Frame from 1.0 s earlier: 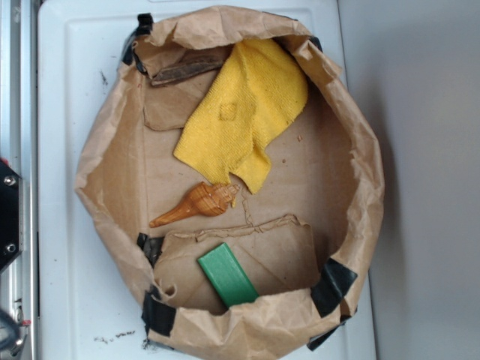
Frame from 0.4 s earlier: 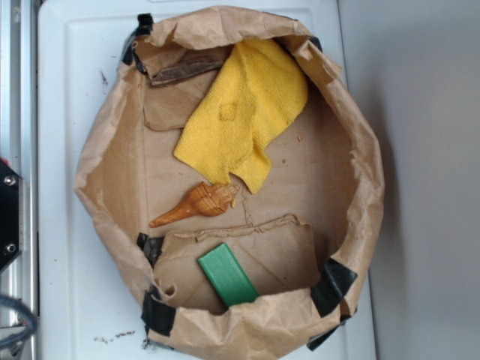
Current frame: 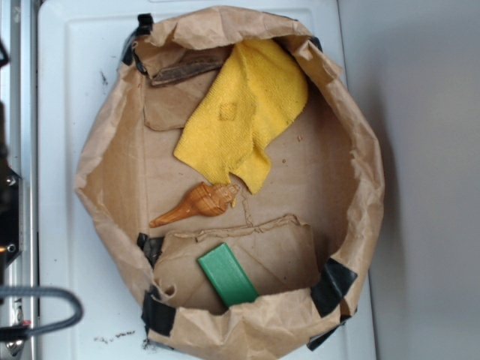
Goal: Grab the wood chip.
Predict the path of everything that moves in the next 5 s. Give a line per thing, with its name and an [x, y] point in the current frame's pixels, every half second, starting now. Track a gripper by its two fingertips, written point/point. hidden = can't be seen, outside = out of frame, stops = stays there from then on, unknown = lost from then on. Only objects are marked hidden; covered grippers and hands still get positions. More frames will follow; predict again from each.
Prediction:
black robot gripper: outside outside [223, 224]/[225, 169] [235, 210]/[237, 160] [220, 210]/[223, 165] [217, 185]/[220, 143] [214, 160]/[217, 121] [216, 149]/[219, 113] [221, 147]/[223, 114] [182, 133]/[191, 90] [186, 124]/[195, 83]

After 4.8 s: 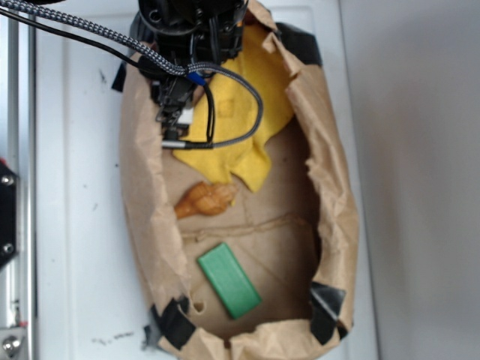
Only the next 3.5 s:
brown wood chip: hidden hidden hidden hidden hidden [184, 77] [169, 87] [167, 83]
yellow cloth: [241, 114] [241, 114] [241, 114] [241, 114] [241, 113] [239, 113] [233, 114] [227, 112]
black robot gripper: [179, 121]/[191, 78] [196, 128]/[201, 90] [205, 126]/[207, 91] [205, 112]/[203, 78] [202, 92]/[198, 67] [198, 87]/[195, 69] [185, 96]/[185, 76] [182, 92]/[181, 71]

